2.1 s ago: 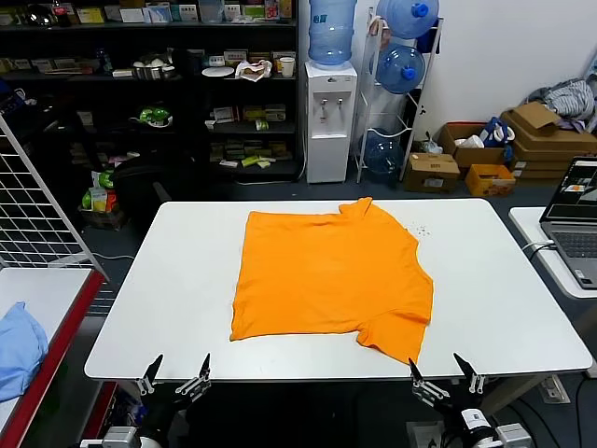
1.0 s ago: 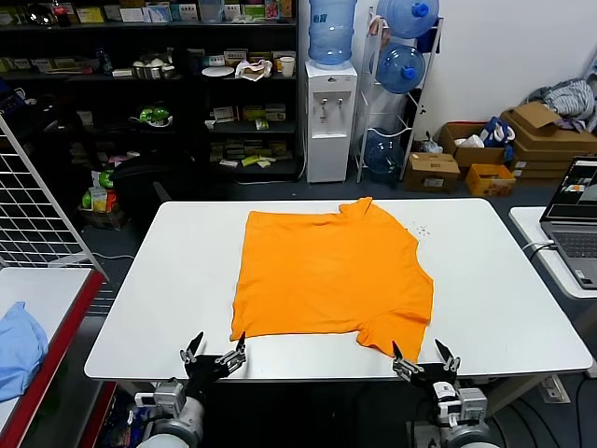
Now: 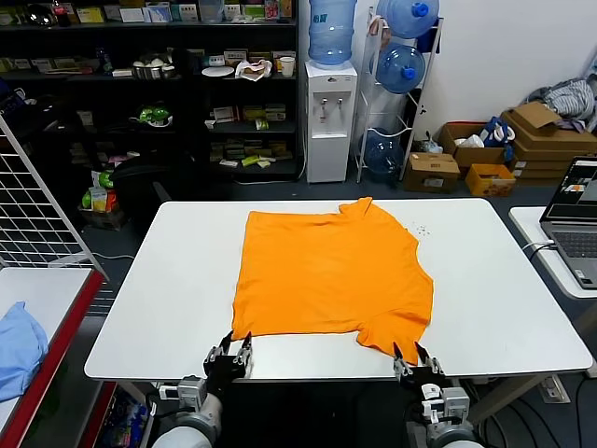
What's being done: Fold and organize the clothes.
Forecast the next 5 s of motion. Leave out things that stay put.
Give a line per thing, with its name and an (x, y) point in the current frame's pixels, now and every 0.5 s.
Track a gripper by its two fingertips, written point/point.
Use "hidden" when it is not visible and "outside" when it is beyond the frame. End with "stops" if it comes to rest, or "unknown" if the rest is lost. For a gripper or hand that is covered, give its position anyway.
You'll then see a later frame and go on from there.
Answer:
robot's left gripper: (234, 333)/(252, 334) (241, 334)/(243, 334) (236, 348)/(239, 348) (235, 340)/(238, 340) (245, 299)/(247, 299) (242, 273)/(245, 273) (231, 272)/(250, 273) (223, 298)/(257, 299) (226, 299)/(258, 299) (227, 300)/(256, 300) (239, 300)/(248, 300)
robot's right gripper: (412, 337)/(394, 338) (405, 338)/(402, 338) (416, 349)/(413, 349) (414, 321)/(411, 321) (406, 275)/(403, 275) (397, 254)/(393, 254) (411, 253)/(387, 254) (443, 279)/(407, 281) (448, 290)/(414, 291) (437, 289)/(413, 289) (429, 291)/(424, 291)

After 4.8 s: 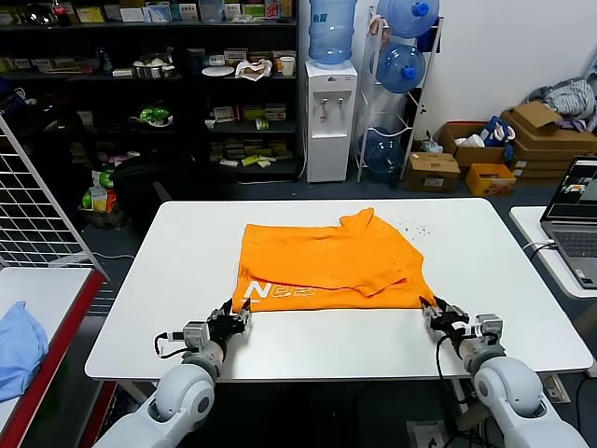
orange T-shirt: (333, 265) (331, 266) (332, 280) (334, 293) (335, 307) stops
robot's left gripper: (234, 300)/(252, 300) (240, 300)/(242, 300) (229, 306)/(231, 306) (224, 339)/(232, 339) (210, 345)/(240, 346) (214, 287)/(247, 285) (229, 248)/(257, 245) (233, 247)/(261, 245) (242, 251)/(255, 250) (249, 252)/(251, 252) (246, 247)/(248, 247)
robot's right gripper: (432, 291)/(419, 291) (432, 290)/(429, 290) (443, 307)/(440, 307) (453, 340)/(450, 340) (460, 323)/(437, 323) (446, 252)/(410, 251) (411, 231)/(380, 228) (395, 232)/(366, 230) (384, 236)/(361, 234) (374, 234)/(368, 233) (383, 231)/(381, 231)

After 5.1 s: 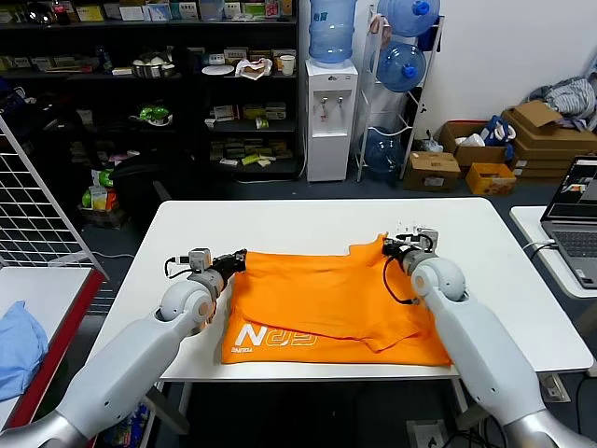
orange T-shirt: (336, 306) (337, 311) (340, 325) (339, 327) (339, 329) (339, 329) (339, 329) (334, 329) (299, 328) (232, 327) (234, 327)
robot's left gripper: (245, 248)/(247, 248) (243, 259)/(245, 259) (249, 286)/(251, 286) (246, 307)/(251, 308) (226, 314)/(252, 316) (224, 322)/(257, 325) (237, 325)/(250, 326) (240, 325)/(242, 325) (201, 318)/(204, 318) (132, 309)/(135, 309) (156, 311)/(159, 311)
robot's right gripper: (387, 233)/(385, 233) (406, 251)/(404, 251) (411, 277)/(409, 277) (422, 301)/(412, 301) (436, 306)/(404, 305) (442, 310)/(404, 309) (443, 311)/(405, 310) (442, 311)/(405, 309) (431, 302)/(395, 301) (421, 294)/(386, 294) (422, 299)/(387, 298)

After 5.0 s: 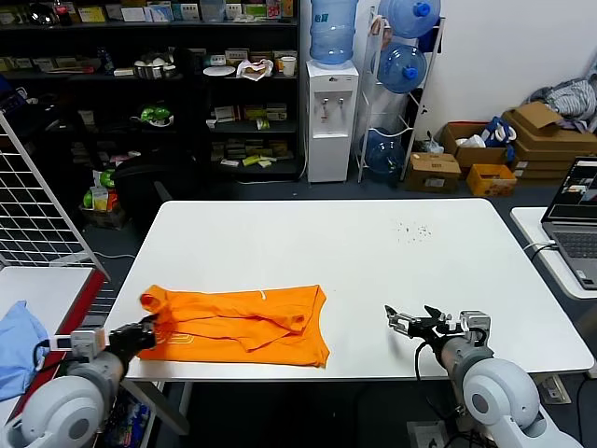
orange T-shirt: (234, 327) (261, 326) (265, 326) (269, 327) (269, 327) (269, 327) (269, 327) (269, 327) (269, 327) (267, 325) (228, 320)
robot's left gripper: (156, 311)/(159, 311) (248, 309)/(251, 308) (290, 308)/(292, 308) (290, 305)/(301, 303) (229, 297)/(259, 293) (211, 312)/(241, 316) (209, 315)/(238, 320) (216, 316)/(237, 319) (227, 319)/(231, 319) (227, 312)/(229, 313) (188, 301)/(190, 301)

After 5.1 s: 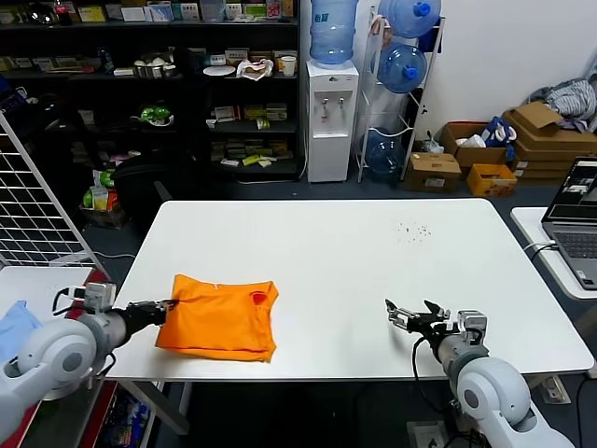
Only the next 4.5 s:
orange T-shirt: (218, 318) (162, 306) (128, 298) (166, 302) (271, 304) (299, 303) (328, 303) (334, 303) stops
robot's left gripper: (176, 298)/(178, 298) (121, 278)/(123, 278) (91, 265)/(93, 265) (152, 275)/(154, 275) (300, 284)/(302, 283) (361, 282)/(363, 282) (381, 283)/(384, 283) (375, 272)/(398, 269) (267, 242)/(298, 238) (179, 277)/(216, 280)
robot's right gripper: (421, 293)/(386, 292) (420, 291)/(385, 289) (417, 291)/(383, 289) (424, 295)/(389, 293) (429, 300)/(394, 297) (430, 302)/(394, 298) (435, 300)/(398, 297) (460, 286)/(420, 288) (487, 265)/(445, 269) (506, 284)/(463, 286)

